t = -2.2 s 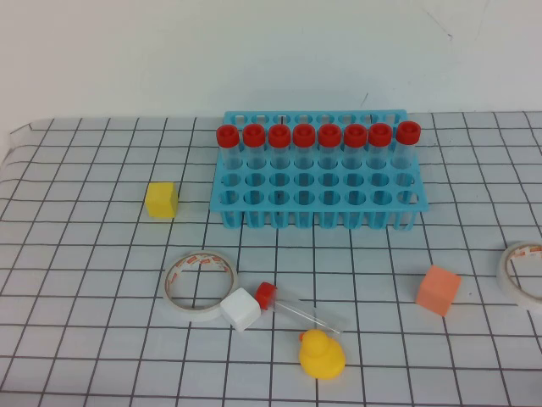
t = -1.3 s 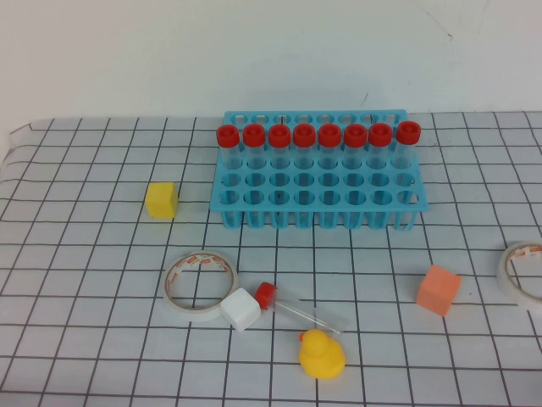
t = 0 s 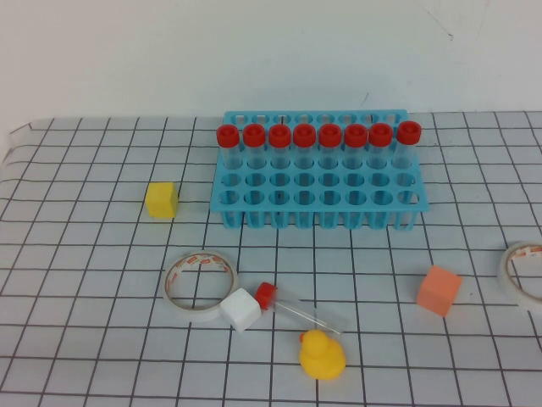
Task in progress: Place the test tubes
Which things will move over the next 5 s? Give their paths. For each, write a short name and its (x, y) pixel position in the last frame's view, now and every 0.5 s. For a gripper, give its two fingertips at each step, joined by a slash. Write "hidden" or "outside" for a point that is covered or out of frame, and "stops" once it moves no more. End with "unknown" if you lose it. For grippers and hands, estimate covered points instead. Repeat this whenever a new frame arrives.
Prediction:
clear test tube with red cap: (302, 310) (302, 310) (302, 310) (302, 310) (302, 310) (302, 312) (247, 247) (172, 199) (41, 228) (11, 266) (3, 292)
right gripper: outside outside (523, 254)/(522, 237) (334, 271)/(351, 248) (289, 306)/(302, 283) (291, 321)/(300, 304) (234, 257)/(247, 236) (155, 213)/(171, 187) (22, 245)/(35, 217) (4, 287)/(7, 246) (0, 317)/(0, 269)

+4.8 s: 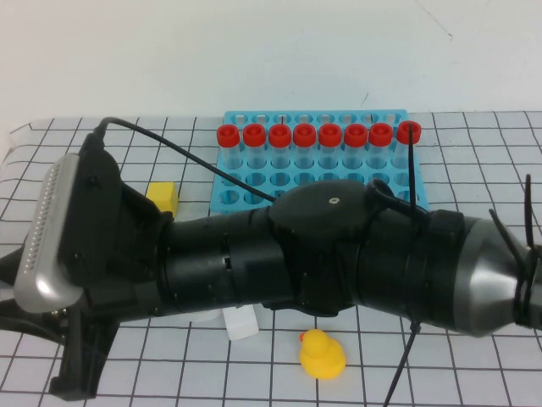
clear test tube with red cap: (3, 291) (3, 290) (12, 261) (54, 201) (162, 156) (225, 135) (212, 141) (226, 152) (214, 145) (222, 151) (224, 168)
left gripper: outside outside outside (34, 149)/(53, 164) (143, 106)/(183, 122) (210, 87)/(246, 108) (197, 99)/(229, 110) (215, 114)/(243, 121) (201, 107)/(230, 116) (209, 113)/(238, 123) (211, 130)/(240, 138)
right gripper: (0, 315)/(0, 268) (0, 319)/(2, 260) (96, 325)/(108, 254) (288, 331)/(314, 271) outside outside outside outside outside outside outside

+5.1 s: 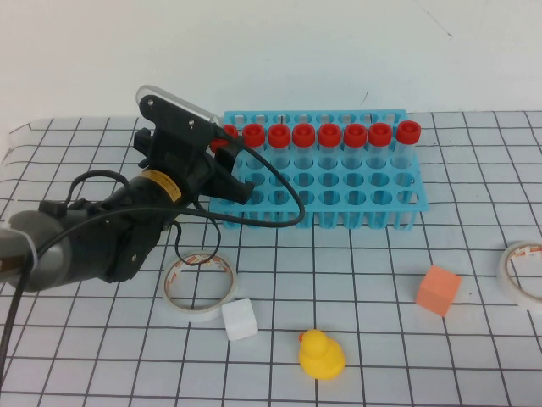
left gripper: (212, 133)/(240, 141) (188, 100)/(217, 107) outside outside outside outside outside outside outside outside outside

